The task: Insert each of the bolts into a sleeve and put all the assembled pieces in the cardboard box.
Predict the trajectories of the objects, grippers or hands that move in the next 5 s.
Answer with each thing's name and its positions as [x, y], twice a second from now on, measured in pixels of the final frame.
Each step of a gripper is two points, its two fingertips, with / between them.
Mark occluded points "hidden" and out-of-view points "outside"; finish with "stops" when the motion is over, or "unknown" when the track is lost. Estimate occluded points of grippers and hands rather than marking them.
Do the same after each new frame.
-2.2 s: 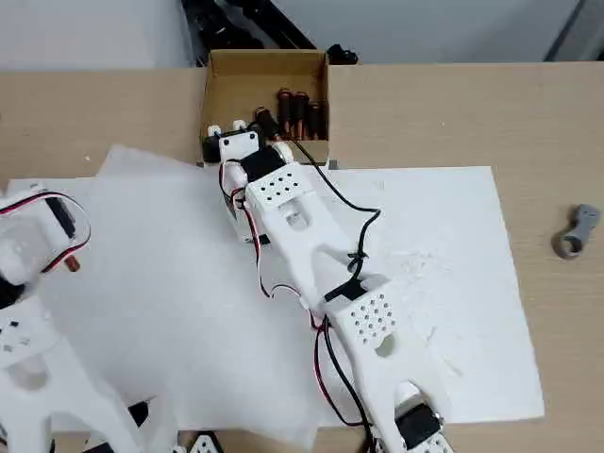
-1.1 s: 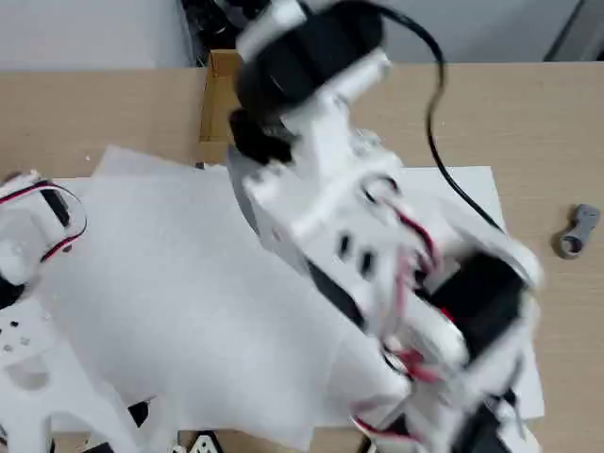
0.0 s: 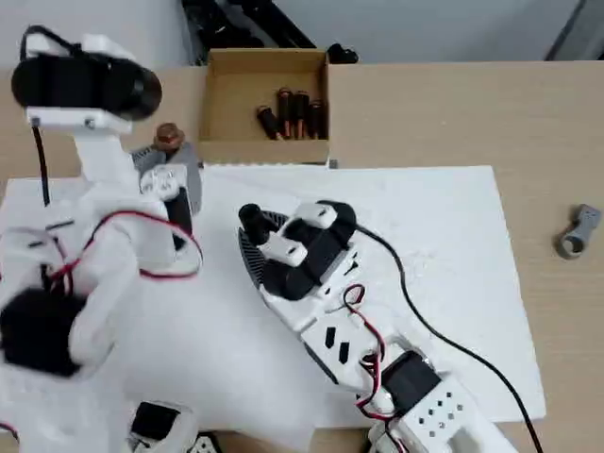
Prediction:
copper bolt: [172, 159] [210, 162] [201, 193] [203, 204] [206, 216] [211, 212] [216, 203] [218, 205] [227, 213] [236, 221] [252, 221]
black sleeve: [254, 224] [236, 242] [233, 247] [234, 247] [235, 247] [235, 247] [236, 247] [235, 247] [238, 243] [242, 238] [252, 221]
left gripper: [159, 145]/[184, 143] [195, 144]/[226, 144] [176, 171]/[207, 167] [176, 183]/[207, 178] [180, 196]/[211, 192] [186, 191]/[217, 189] [192, 183]/[223, 180] [196, 185]/[226, 182] [207, 193]/[236, 192] [218, 200]/[246, 201] [202, 199]/[242, 202]
right gripper: [239, 228]/[262, 211] [223, 248]/[244, 226] [220, 253]/[243, 233] [220, 253]/[243, 233] [221, 254]/[243, 233] [222, 254]/[243, 232] [223, 254]/[243, 231] [223, 255]/[243, 232] [227, 251]/[248, 228] [232, 246]/[253, 224] [240, 227]/[264, 207]

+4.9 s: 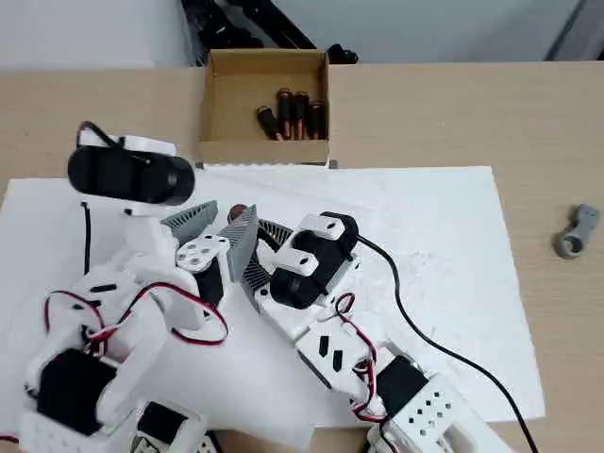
copper bolt: [245, 234] [279, 170] [306, 60] [289, 75] hidden hidden hidden [293, 121] stops
black sleeve: [245, 234] [277, 168] [304, 59] [287, 77] [287, 94] hidden hidden [293, 122] stops
left gripper: [215, 201]/[255, 205] [151, 193]/[192, 189] [85, 210]/[120, 206] [100, 223]/[132, 221] [106, 227]/[136, 225] [106, 224]/[135, 223] [103, 228]/[127, 226] [100, 232]/[119, 230] [138, 286]/[151, 284] [148, 282]/[160, 281] [151, 285]/[163, 284]
right gripper: [235, 242]/[258, 220] [261, 169]/[288, 158] [286, 55]/[313, 58] [272, 76]/[297, 76] [275, 95]/[300, 95] [282, 109]/[306, 108] [289, 106]/[312, 104] [295, 103]/[318, 101] [358, 156]/[378, 153] [396, 235]/[414, 231] [387, 273]/[402, 271]

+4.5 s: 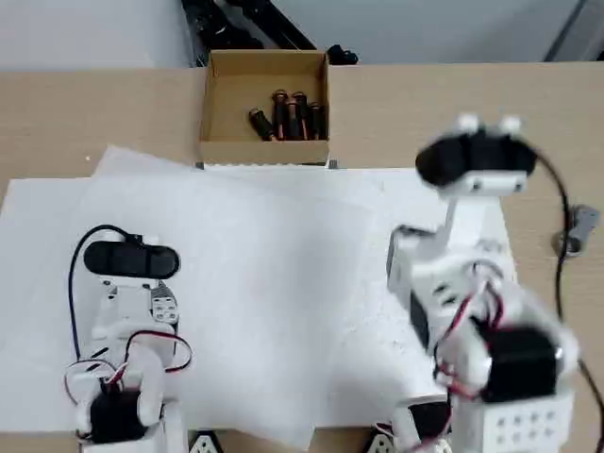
right gripper: [396, 235]/[414, 231] [387, 273]/[402, 271] [377, 311]/[390, 310] stops

